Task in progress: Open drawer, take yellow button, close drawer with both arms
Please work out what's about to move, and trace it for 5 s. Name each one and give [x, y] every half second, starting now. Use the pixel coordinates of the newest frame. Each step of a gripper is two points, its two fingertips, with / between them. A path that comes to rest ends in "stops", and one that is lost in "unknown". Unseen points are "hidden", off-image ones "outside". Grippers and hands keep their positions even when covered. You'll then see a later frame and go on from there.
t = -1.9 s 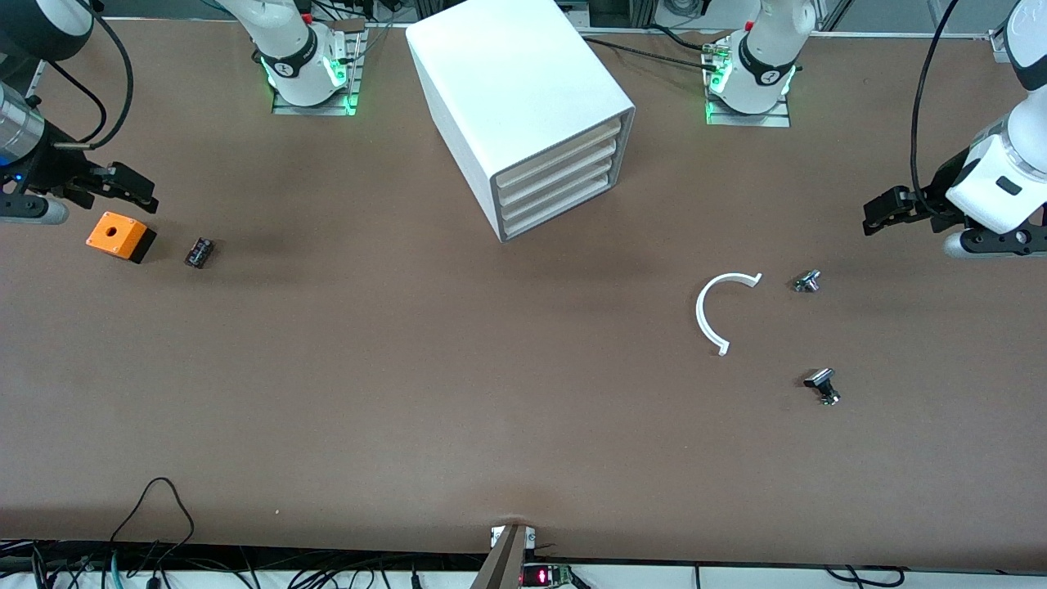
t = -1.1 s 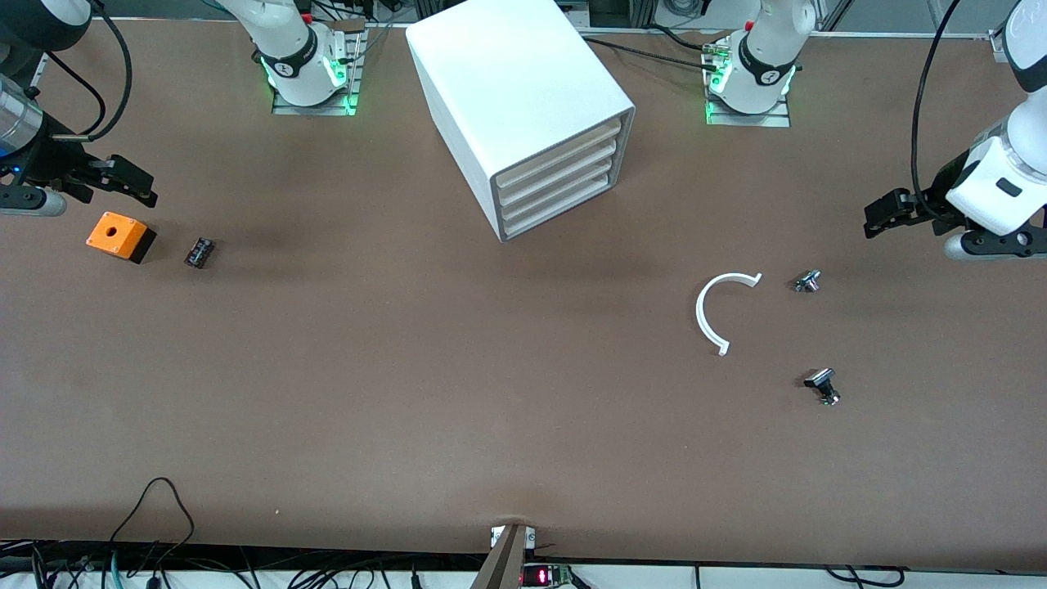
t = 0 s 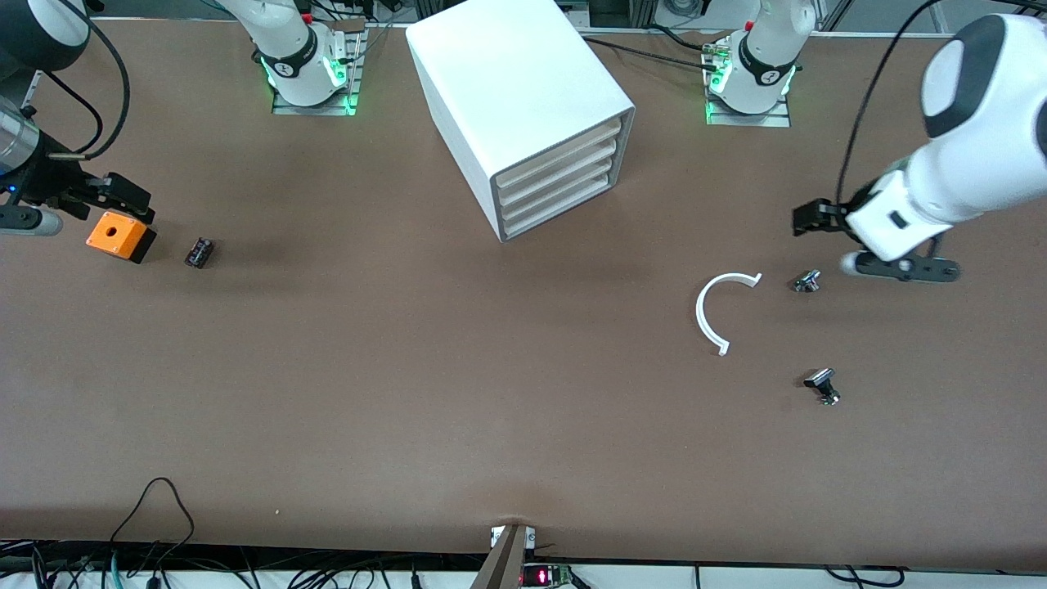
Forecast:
white top drawer: [537, 103] [537, 103] [537, 103] [537, 103] [537, 103] [537, 103] [541, 115] [553, 136] [568, 164] [584, 192] [587, 198]
robot's left gripper: [795, 229]/[852, 235] [714, 223]/[760, 232] [634, 208]/[660, 211] [589, 168]/[610, 173] [579, 143]/[596, 150] [584, 135]/[599, 143] [588, 137]/[593, 141] [632, 211]/[636, 213] [641, 229]/[649, 232] [663, 249]/[681, 256] [763, 267]/[801, 288]
robot's right gripper: [89, 216]/[149, 220] [97, 236]/[156, 240] [129, 248]/[189, 238] [132, 255]/[192, 230] [171, 289]/[216, 244] [189, 313]/[219, 259] [270, 306]/[286, 251] [302, 305]/[315, 250] [328, 302]/[340, 246] [434, 283]/[436, 229] [493, 263]/[491, 211]

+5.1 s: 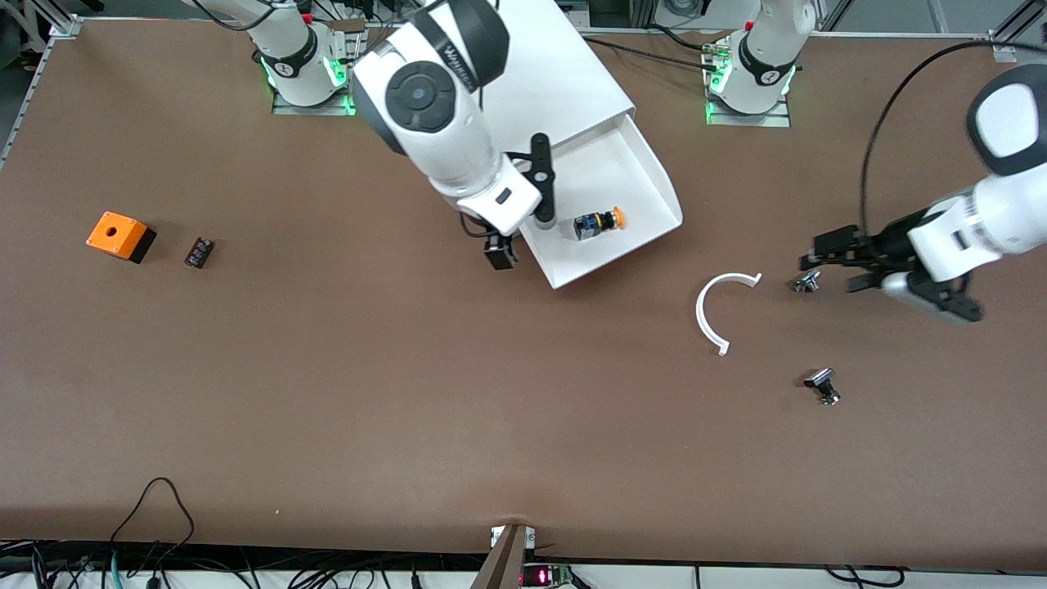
yellow button with black body: [599, 223] [599, 223] [599, 223] [599, 222] [600, 220] [601, 219] [597, 219] [520, 260] [403, 318] [322, 321] [290, 304]
robot's left gripper: [799, 266]/[842, 287] [876, 234]/[935, 248] [874, 228]/[937, 230] [875, 228]/[939, 229] [872, 225]/[936, 227] [868, 223]/[933, 226] [868, 220]/[932, 224] [857, 229]/[919, 232] [833, 234]/[890, 231] [727, 268]/[775, 252] [675, 298]/[716, 279]
robot's right gripper: [511, 260]/[509, 208] [556, 253]/[556, 204] [581, 243]/[579, 197] [586, 237]/[585, 192] [583, 237]/[584, 205] [586, 230]/[586, 214] [587, 228]/[589, 211] [488, 276]/[497, 259] [383, 314]/[398, 302] [304, 310]/[321, 303] [274, 300]/[291, 294]

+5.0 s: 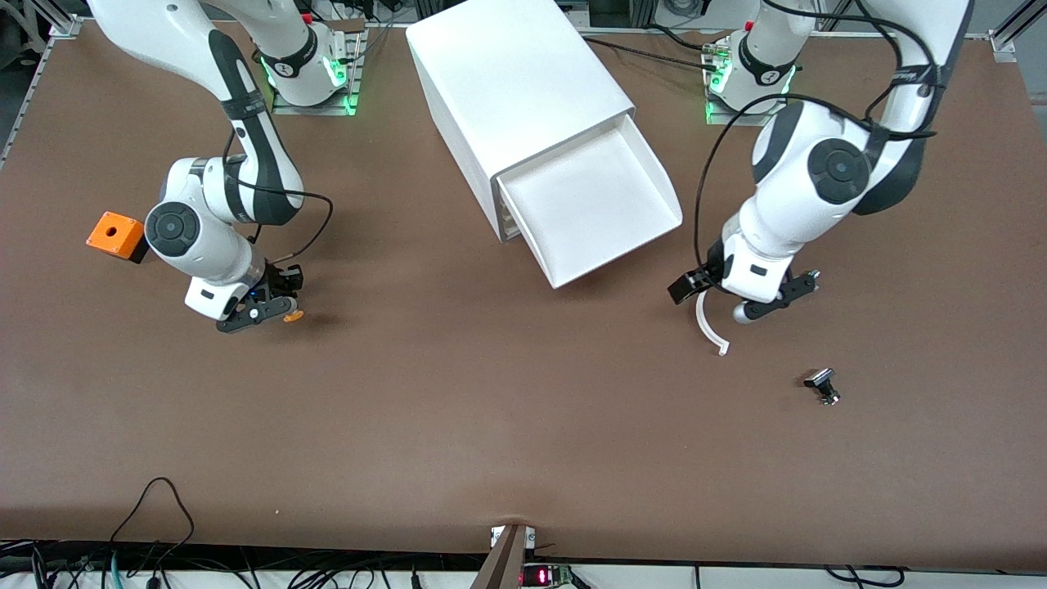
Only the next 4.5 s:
white top drawer: [587, 198] [577, 178] [566, 159] [545, 119] [537, 105] stops
yellow button with black body: [290, 304] [264, 295] [239, 286] stops
robot's left gripper: [675, 298]/[716, 279] [627, 281]/[667, 263] [592, 229]/[636, 216] [566, 180]/[610, 169] [558, 166]/[600, 154] [622, 225]/[663, 212] [747, 260]/[796, 256] [828, 202]/[889, 203] [846, 202]/[907, 201] [858, 214]/[918, 212]
robot's right gripper: [274, 300]/[291, 294] [239, 293]/[255, 288] [224, 282]/[239, 278] [229, 281]/[246, 276] [209, 284]/[251, 276] [179, 289]/[226, 279] [144, 285]/[196, 274] [129, 262]/[185, 252] [123, 253]/[181, 246] [116, 253]/[177, 246]

